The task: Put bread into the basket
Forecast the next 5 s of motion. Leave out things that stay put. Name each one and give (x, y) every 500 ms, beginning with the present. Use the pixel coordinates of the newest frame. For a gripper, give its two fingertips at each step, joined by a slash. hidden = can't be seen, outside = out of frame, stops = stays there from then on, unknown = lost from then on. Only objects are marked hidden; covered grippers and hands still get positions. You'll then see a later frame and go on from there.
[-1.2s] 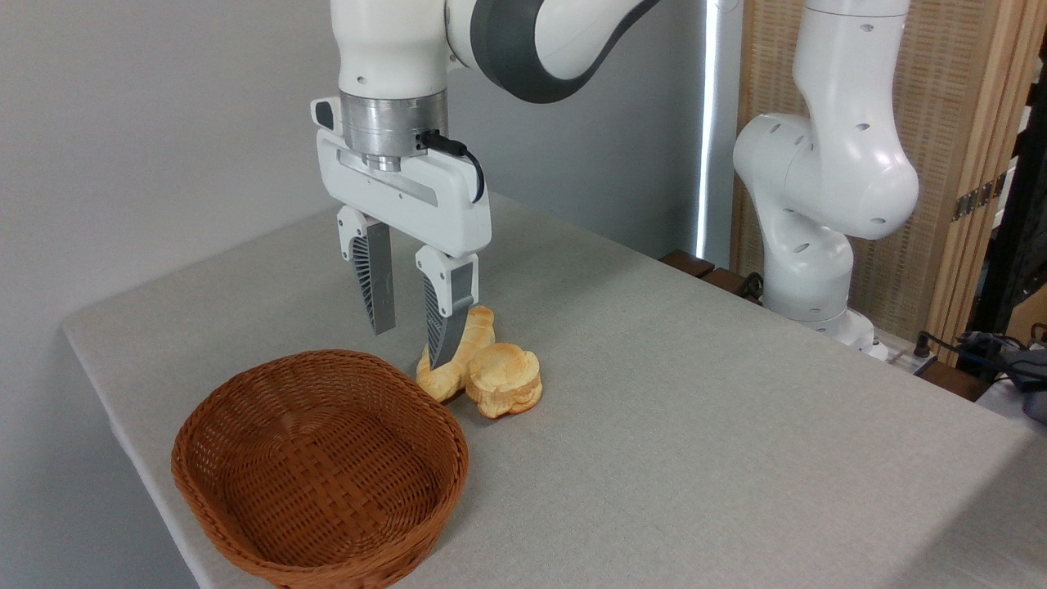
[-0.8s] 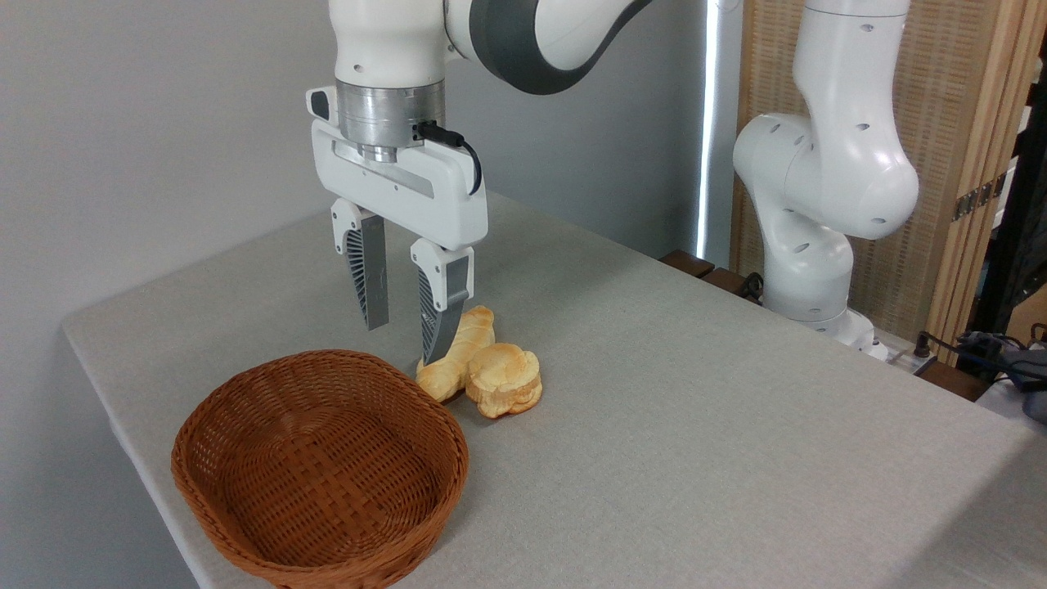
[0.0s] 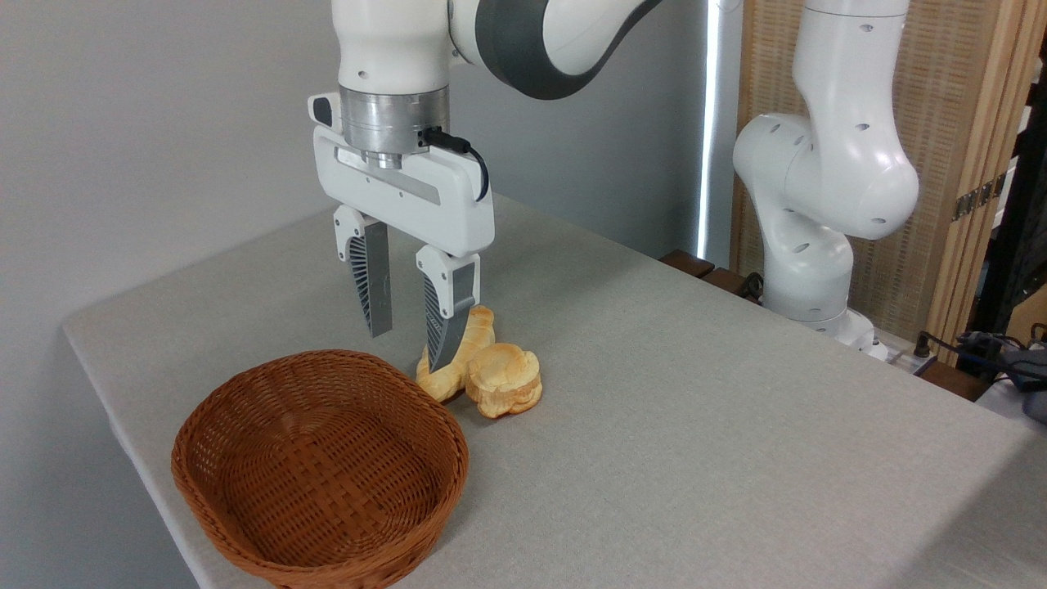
round bread roll: (504, 380) (504, 380) (504, 380) (504, 380) (504, 380) (504, 380) (504, 380) (502, 381) (483, 364) (464, 347) (419, 340)
robot gripper: (434, 371)/(376, 337) (456, 376)/(412, 339) (478, 381)/(448, 340) (492, 383)/(479, 337) (506, 386)/(509, 334) (508, 393)/(518, 341) (507, 402)/(520, 350) (502, 404)/(515, 357) (486, 381)/(493, 341) (470, 358)/(470, 325) (432, 347)/(418, 317)

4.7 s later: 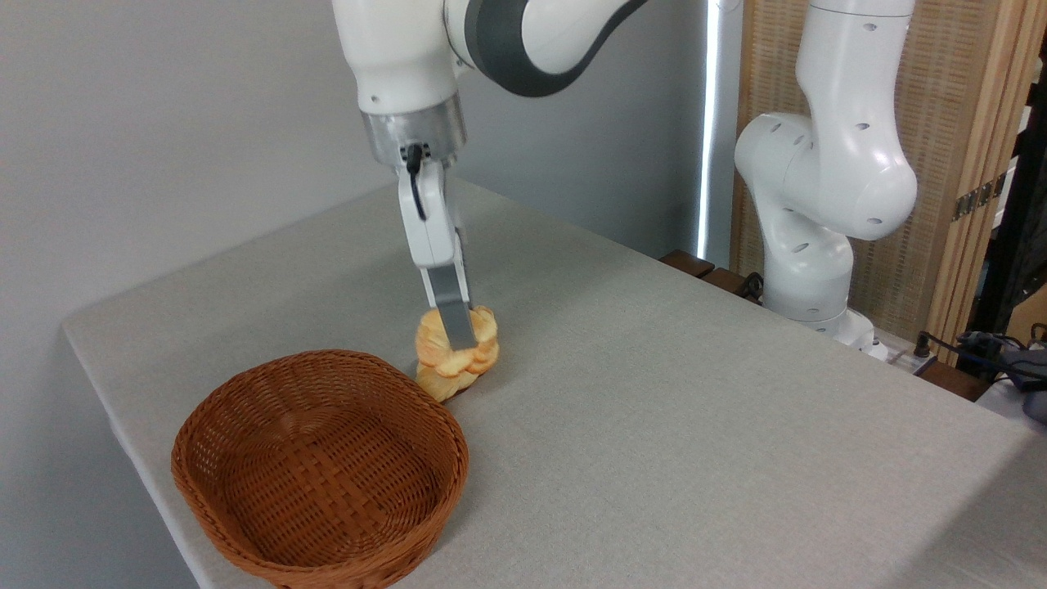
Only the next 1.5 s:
round bread roll: (456, 340) (394, 340) (358, 389) (275, 460)
robot gripper: (463, 349)/(461, 319) (411, 345)/(389, 316) (378, 396)/(350, 363) (386, 419)/(348, 371)

